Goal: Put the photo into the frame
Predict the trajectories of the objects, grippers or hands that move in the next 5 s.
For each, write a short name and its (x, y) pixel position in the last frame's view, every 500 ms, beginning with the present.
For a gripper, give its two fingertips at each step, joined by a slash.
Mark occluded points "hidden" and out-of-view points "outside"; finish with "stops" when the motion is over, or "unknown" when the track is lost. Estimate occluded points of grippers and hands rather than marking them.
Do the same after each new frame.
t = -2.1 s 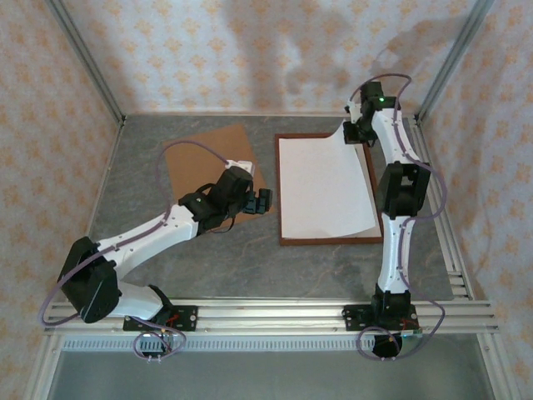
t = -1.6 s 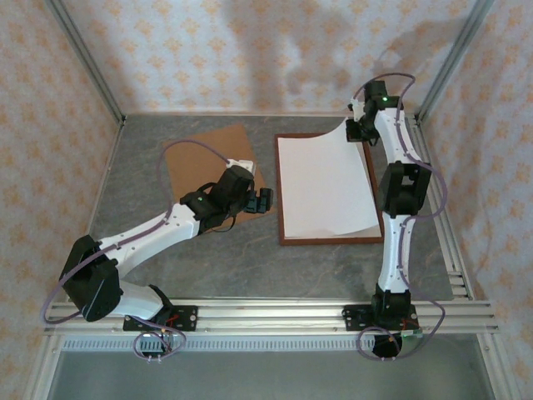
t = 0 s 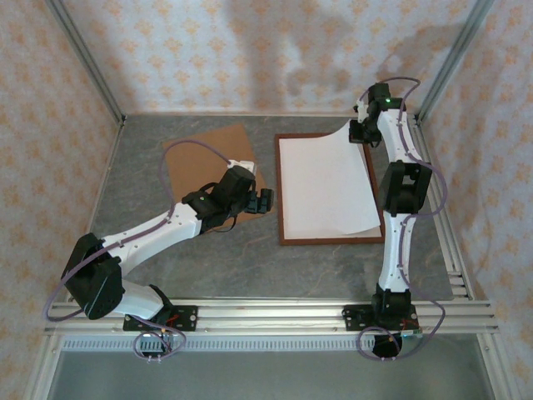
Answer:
robot's left gripper: (239, 190)/(268, 194) (239, 191)/(268, 195) (239, 190)/(268, 195) (215, 184)/(244, 182) (218, 181)/(241, 177) (215, 212)/(238, 210) (171, 186)/(195, 174) (167, 181)/(188, 170) (169, 185)/(190, 174) stops
robot's right gripper: (353, 142)/(353, 142) (352, 147)/(359, 147) (350, 152)/(362, 154) (344, 149)/(366, 154) (294, 175)/(315, 177) (295, 180)/(316, 182) (250, 170)/(275, 170) (243, 168)/(265, 169) (243, 169)/(264, 171) (244, 169)/(262, 171) (243, 170)/(258, 173)

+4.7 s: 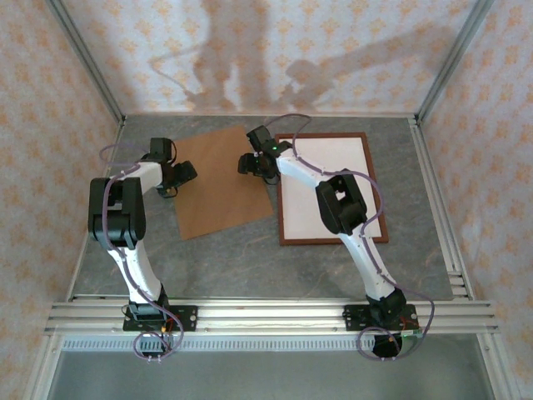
brown backing board: (216, 180) (217, 182) (218, 183) (219, 176) (218, 168) (210, 174) (208, 178) (206, 181) (204, 184) (206, 186) (206, 176)
robot's left gripper: (171, 186)/(191, 175) (173, 186)/(190, 174) (175, 187)/(189, 173) (173, 170)/(182, 154) (186, 156)/(192, 141) (186, 166)/(193, 151) (176, 174)/(186, 158) (175, 176)/(181, 165) (177, 180)/(182, 173) (179, 184)/(180, 182) (176, 181)/(177, 180)
robot's right gripper: (242, 170)/(258, 173) (243, 170)/(259, 174) (244, 170)/(262, 175) (241, 168)/(262, 175) (238, 169)/(258, 178) (233, 173)/(252, 183) (230, 178)/(249, 187) (228, 180)/(247, 189) (227, 182)/(246, 190) (225, 181)/(245, 188) (253, 158)/(278, 163)

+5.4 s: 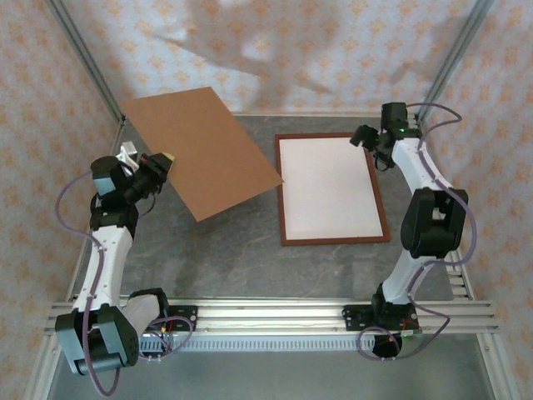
white photo sheet: (328, 188) (328, 188) (324, 190) (308, 197) (280, 204) stops
brown backing board: (202, 148) (216, 149) (216, 150) (222, 155) (242, 174) (256, 182) (268, 187) (274, 190) (274, 191) stops
wooden picture frame: (328, 188) (328, 188) (324, 190) (308, 197) (280, 205) stops
robot's left gripper: (173, 157)/(173, 157) (184, 157)/(184, 157) (184, 157)/(184, 157) (189, 159)/(189, 158) (208, 170)/(208, 169) (234, 187)/(234, 186) (242, 182)/(243, 182) (245, 178)/(245, 177) (245, 179)/(245, 179) (246, 178)/(247, 177) (247, 184)/(249, 182)
robot's right gripper: (357, 141)/(381, 156) (359, 146)/(380, 160) (350, 151)/(369, 165) (334, 165)/(352, 178) (320, 165)/(340, 177) (339, 165)/(361, 177) (340, 166)/(362, 177) stops

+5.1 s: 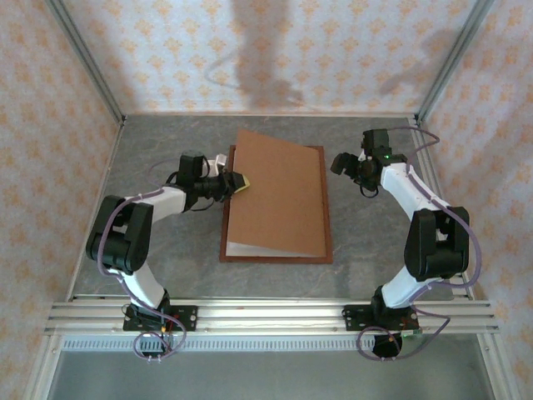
robot's left gripper: (247, 186)/(249, 183) (243, 196)/(251, 190) (236, 201)/(253, 193) (233, 201)/(253, 195) (233, 201)/(254, 197) (227, 199)/(250, 196) (224, 191)/(247, 187) (227, 195)/(248, 191) (224, 193)/(245, 188) (217, 164)/(233, 160) (219, 163)/(232, 161)
robot's right gripper: (337, 169)/(359, 180) (335, 169)/(358, 180) (334, 170)/(357, 181) (333, 172)/(356, 183) (332, 173)/(354, 184) (332, 173)/(354, 184) (313, 183)/(336, 192) (307, 182)/(328, 191) (310, 183)/(332, 192) (312, 176)/(334, 184) (312, 177)/(334, 185)

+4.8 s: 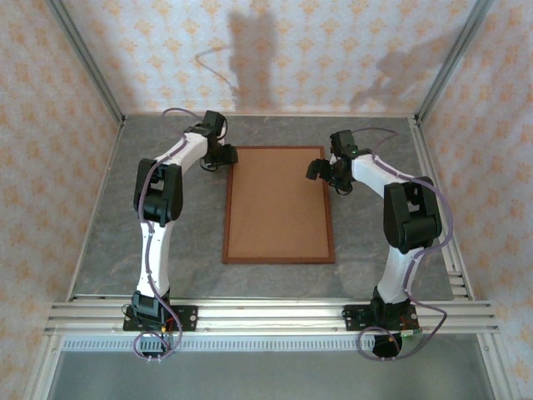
robot's left gripper: (220, 163)/(232, 161) (220, 163)/(232, 161) (221, 169)/(234, 166) (213, 176)/(229, 171) (220, 190)/(233, 187) (226, 191)/(230, 190) stops
robot's right gripper: (312, 176)/(334, 184) (311, 180)/(332, 187) (306, 178)/(327, 186) (310, 176)/(331, 183) (310, 186)/(330, 193) (310, 191)/(326, 197) (315, 171)/(332, 176) (322, 167)/(333, 168) (321, 168)/(331, 169) (318, 169)/(327, 170) (316, 170)/(324, 171)

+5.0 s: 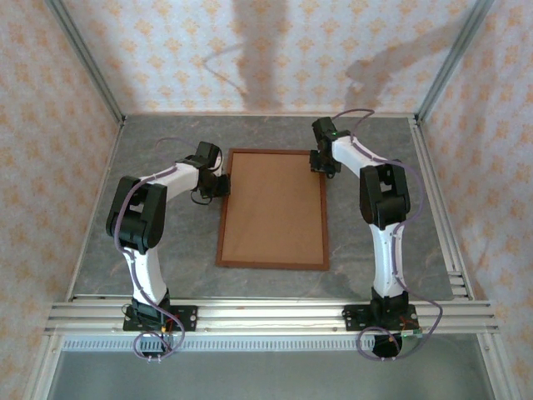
robot's right gripper: (316, 170)/(324, 171) (314, 170)/(323, 171) (317, 171)/(331, 171) (324, 197)/(334, 196) (322, 199)/(331, 199) (318, 200)/(328, 200) (317, 200)/(327, 199) (314, 199)/(327, 197) (309, 201)/(322, 197) (310, 199)/(327, 198) (329, 232)/(341, 231)

